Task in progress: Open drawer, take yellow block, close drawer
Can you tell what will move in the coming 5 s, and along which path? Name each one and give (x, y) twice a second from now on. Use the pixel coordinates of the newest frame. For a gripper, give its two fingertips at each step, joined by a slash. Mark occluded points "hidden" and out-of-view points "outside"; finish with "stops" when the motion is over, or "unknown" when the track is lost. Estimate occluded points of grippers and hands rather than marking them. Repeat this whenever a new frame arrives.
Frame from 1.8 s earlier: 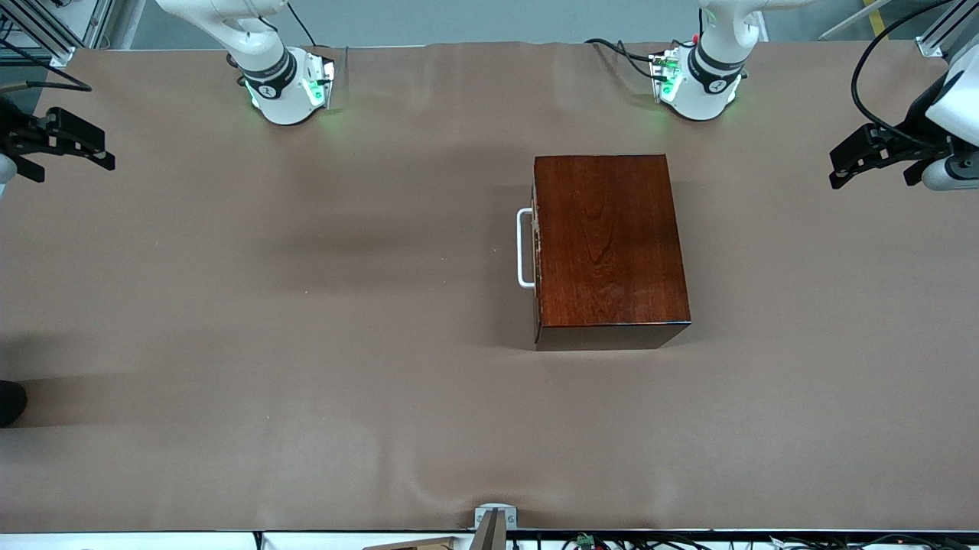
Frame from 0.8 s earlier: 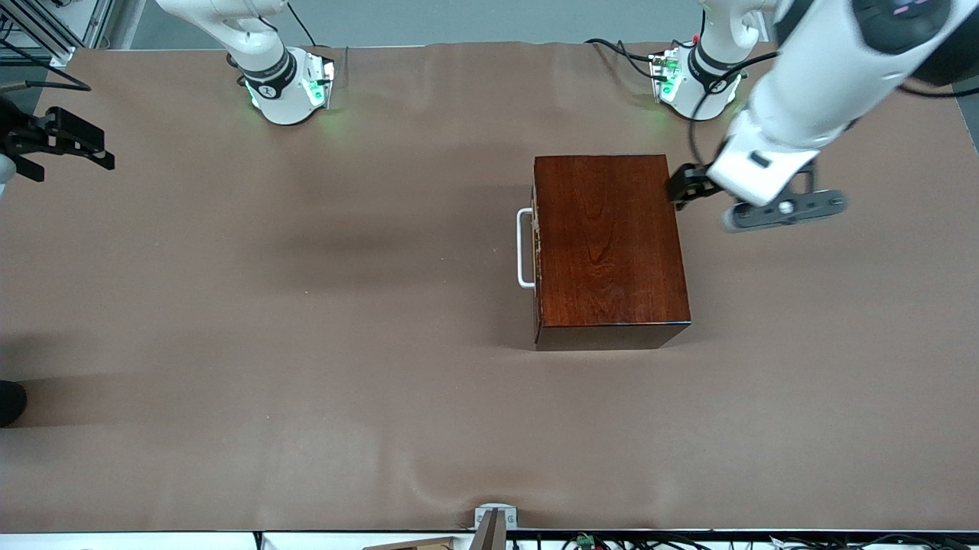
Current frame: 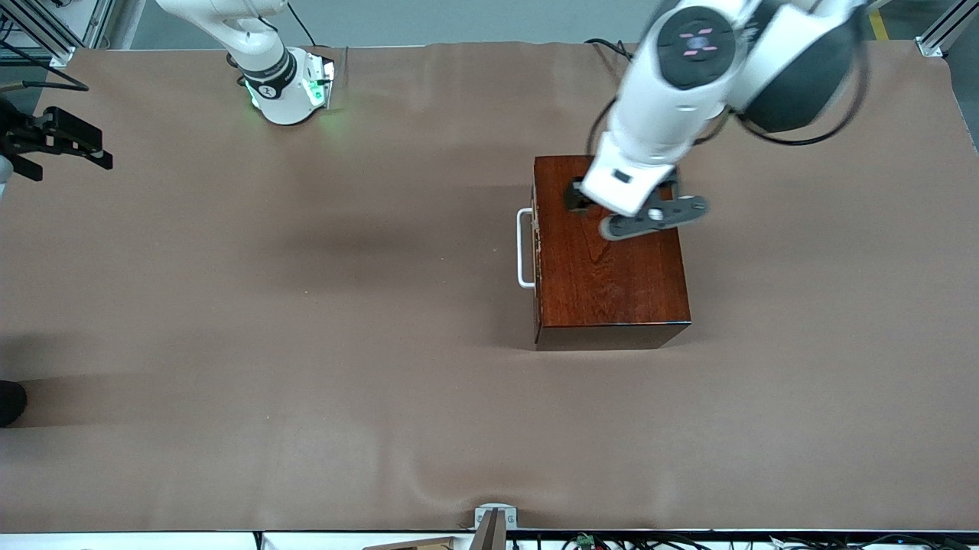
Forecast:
wooden drawer with white handle: (590, 252) (590, 252) (590, 252) (590, 252) (590, 252) (590, 252) (580, 252) (563, 252) (543, 252) (526, 252) (520, 252)
yellow block: hidden hidden hidden hidden hidden hidden hidden hidden (514, 233) (497, 234) (491, 234)
robot's left gripper: (577, 211)/(631, 198) (494, 212)/(544, 201) (461, 233)/(506, 225) (473, 247)/(516, 243) (482, 251)/(524, 247) (486, 253)/(527, 250) (481, 259)/(522, 253) (459, 265)/(501, 256) (433, 265)/(475, 255) (411, 267)/(453, 257) (407, 268)/(450, 261)

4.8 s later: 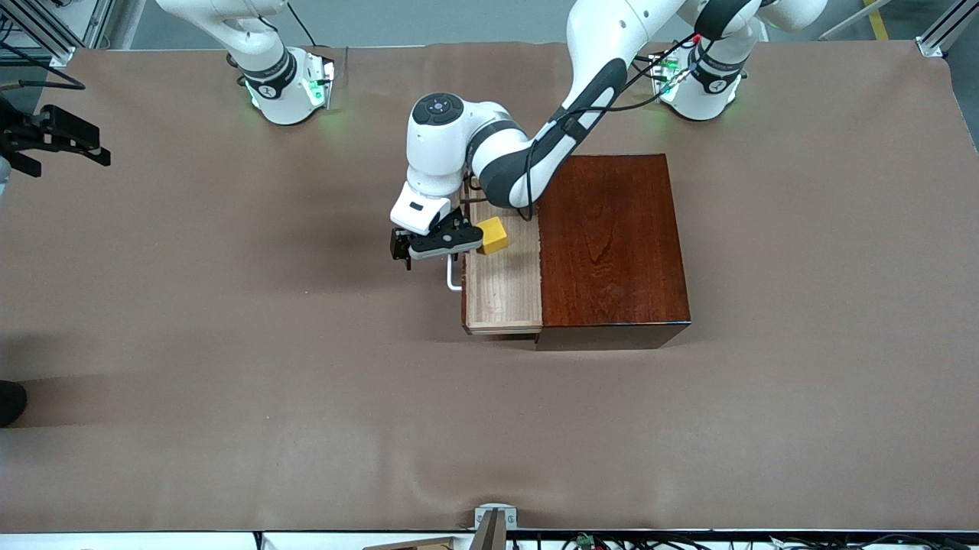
robot's left gripper: (408, 267)/(450, 258) (414, 268)/(461, 261) (531, 263)/(590, 250) (715, 256)/(786, 250) (773, 230)/(842, 224) (785, 191)/(851, 186) (787, 181)/(853, 177) stops
robot's right gripper: (43, 170)/(107, 160) (37, 173)/(100, 165) (56, 205)/(116, 197) (76, 211)/(136, 205) (128, 205)/(186, 208) (190, 190)/(246, 203) (261, 182)/(310, 206) (326, 186)/(368, 218) (370, 188)/(405, 226) (418, 196)/(443, 237) (455, 196)/(470, 240)

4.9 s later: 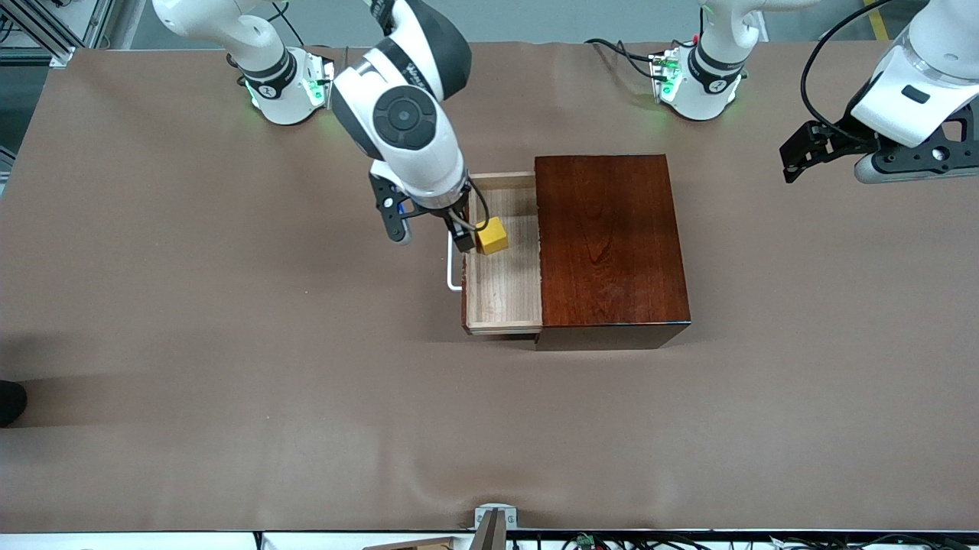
yellow block: (491, 234) (491, 234) (491, 234) (491, 234) (491, 234) (486, 238) (470, 247) (445, 257) (414, 269) (358, 283) (302, 297)
robot's left gripper: (789, 178)/(855, 173) (789, 178)/(855, 173) (789, 178)/(855, 173) (783, 184)/(849, 180) (771, 192)/(837, 189) (744, 194)/(810, 195) (675, 192)/(736, 196) (566, 195)/(622, 188) (486, 219)/(534, 202) (439, 230)/(482, 208) (409, 244)/(445, 220)
robot's right gripper: (449, 196)/(466, 240) (471, 200)/(483, 243) (482, 212)/(492, 253) (488, 210)/(499, 249) (490, 221)/(496, 245) (494, 224)/(499, 249) (475, 232)/(479, 258) (445, 232)/(454, 259) (411, 252)/(427, 275) (344, 279)/(363, 299) (279, 289)/(302, 305)

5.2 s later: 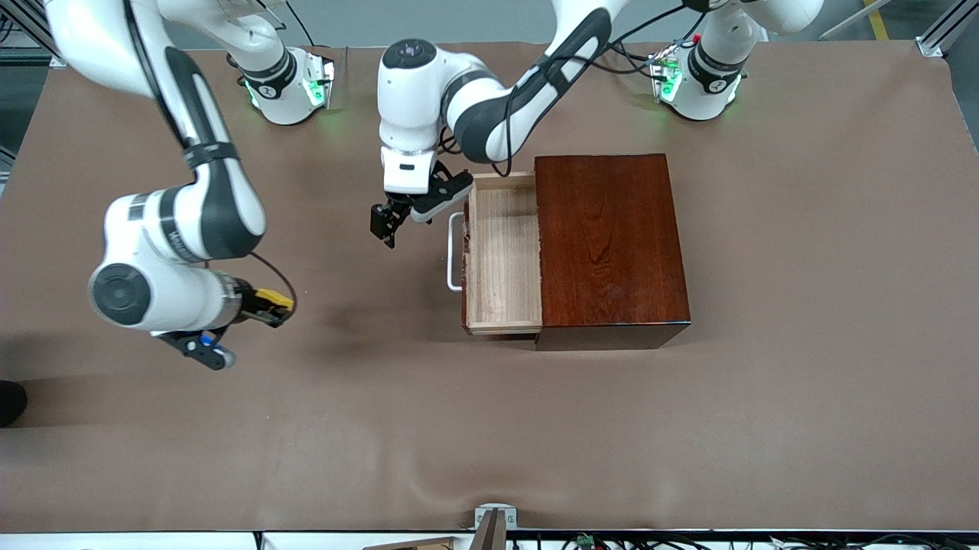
wooden drawer with white handle: (520, 252) (520, 252) (521, 252) (542, 252) (571, 252) (585, 252) stops
yellow block: (274, 304) (232, 309) (223, 312) stops
robot's left gripper: (389, 246)/(424, 223) (402, 267)/(431, 243) (417, 273)/(442, 246) (440, 275)/(465, 245) (470, 272)/(492, 238) (494, 272)/(513, 236) (491, 272)/(514, 237) (470, 259)/(506, 228) (558, 259)/(612, 233) (675, 241)/(736, 226) (754, 225)/(818, 217)
robot's right gripper: (256, 297)/(279, 310) (214, 301)/(238, 309) (209, 305)/(232, 310) (194, 307)/(218, 310) (200, 307)/(223, 310) (190, 305)/(229, 311) (166, 306)/(209, 311) (123, 292)/(173, 298) (87, 261)/(142, 268) (58, 214)/(121, 218) (39, 194)/(107, 193)

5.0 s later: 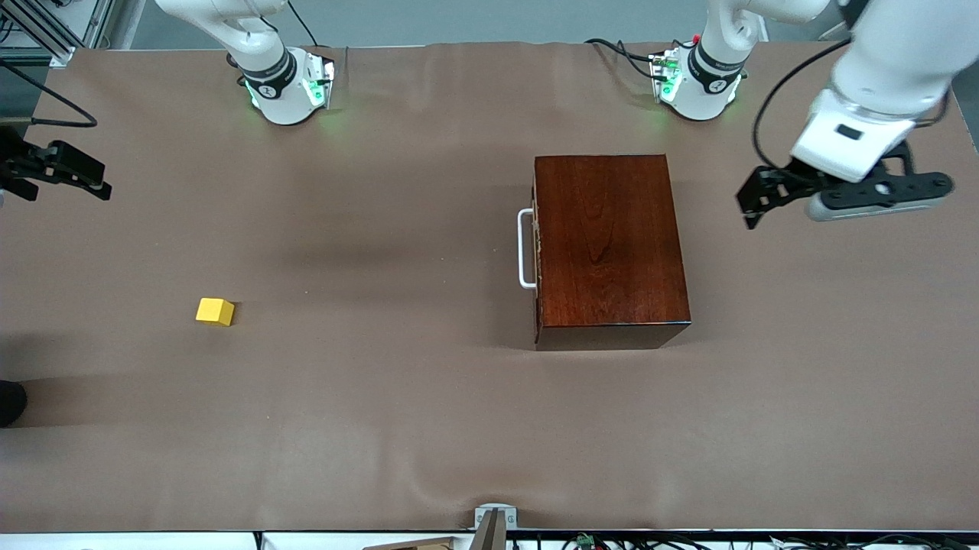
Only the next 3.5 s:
robot's left gripper: (749, 225)/(814, 217) (785, 220)/(852, 215) (810, 213)/(880, 211) (833, 204)/(904, 204) (822, 197)/(892, 202) (809, 191)/(878, 196) (808, 164)/(875, 168) (812, 152)/(879, 154)

